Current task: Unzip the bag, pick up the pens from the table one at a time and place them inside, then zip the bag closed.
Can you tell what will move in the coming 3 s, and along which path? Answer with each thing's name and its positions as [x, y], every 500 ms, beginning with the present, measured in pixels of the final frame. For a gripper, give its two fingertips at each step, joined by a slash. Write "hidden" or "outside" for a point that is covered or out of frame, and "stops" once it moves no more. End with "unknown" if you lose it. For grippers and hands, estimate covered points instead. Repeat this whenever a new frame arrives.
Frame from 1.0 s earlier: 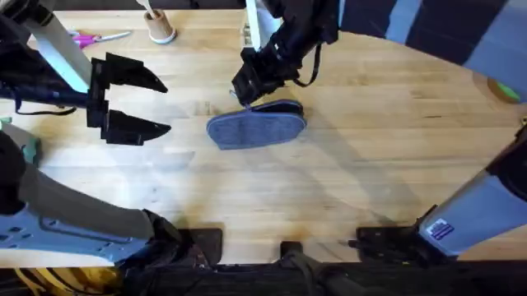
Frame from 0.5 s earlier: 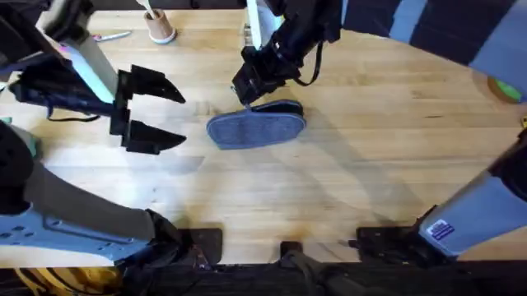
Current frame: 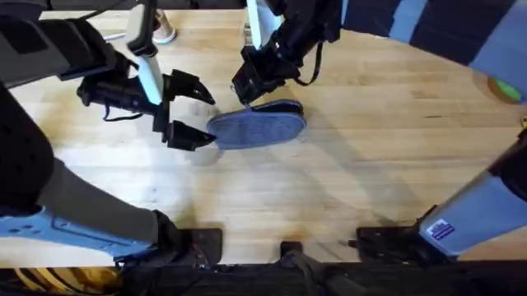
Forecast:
robot's left gripper: [214, 102]/[217, 133] [228, 115]/[228, 116] [228, 115]/[228, 115] [229, 115]/[229, 115] [229, 115]/[229, 115] [229, 114]/[229, 117] [226, 102]/[231, 129]
robot's right gripper: [244, 98]/[244, 98] [246, 95]/[247, 95] [296, 85]/[296, 85] [331, 84]/[331, 84] [339, 77]/[339, 77] [356, 27]/[403, 27] [359, 15]/[407, 14]

